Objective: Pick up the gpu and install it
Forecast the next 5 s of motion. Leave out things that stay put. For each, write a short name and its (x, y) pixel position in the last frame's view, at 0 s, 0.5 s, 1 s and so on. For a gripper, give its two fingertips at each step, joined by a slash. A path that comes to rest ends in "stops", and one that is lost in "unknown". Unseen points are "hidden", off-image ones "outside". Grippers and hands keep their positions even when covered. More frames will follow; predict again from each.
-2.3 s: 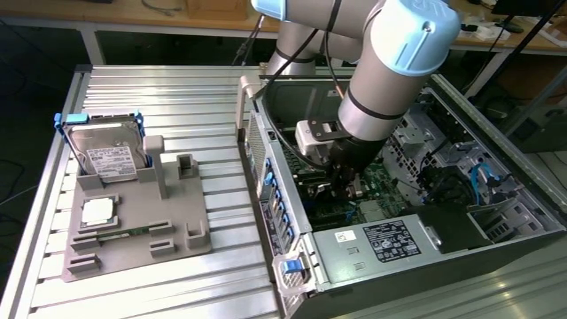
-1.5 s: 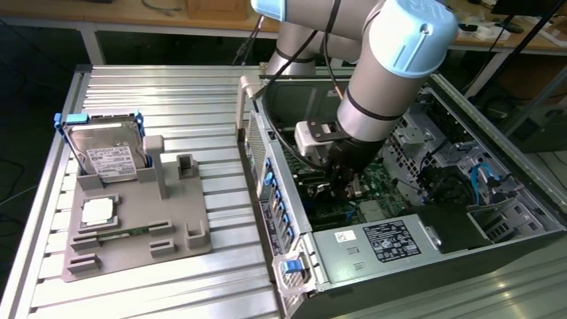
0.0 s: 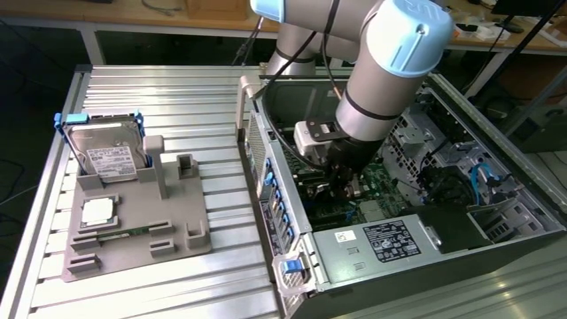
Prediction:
gripper: (323, 189)/(326, 196) (323, 189)/(326, 197) (322, 190)/(325, 198) (321, 191)/(324, 198) (321, 190)/(324, 198) (321, 187)/(326, 200) (322, 184)/(327, 198) (324, 179)/(330, 193) (325, 176)/(331, 190) (328, 179)/(330, 184) (329, 180)/(329, 180)

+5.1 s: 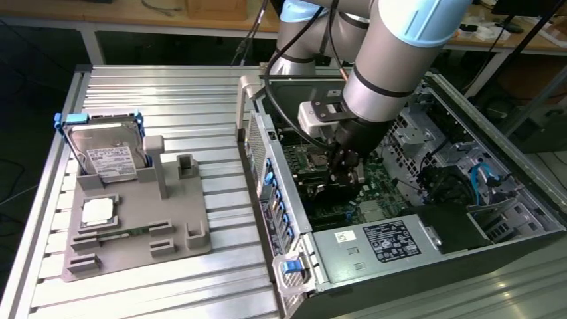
gripper: (329, 180)/(330, 180) (329, 180)/(330, 180) (329, 180)/(330, 180) (330, 180)/(330, 180) (333, 173)/(333, 173) (328, 171)/(328, 171) (315, 171)/(315, 171) (306, 171)/(306, 171) (299, 171)/(299, 171) (296, 172)/(296, 172) (293, 173)/(293, 173)

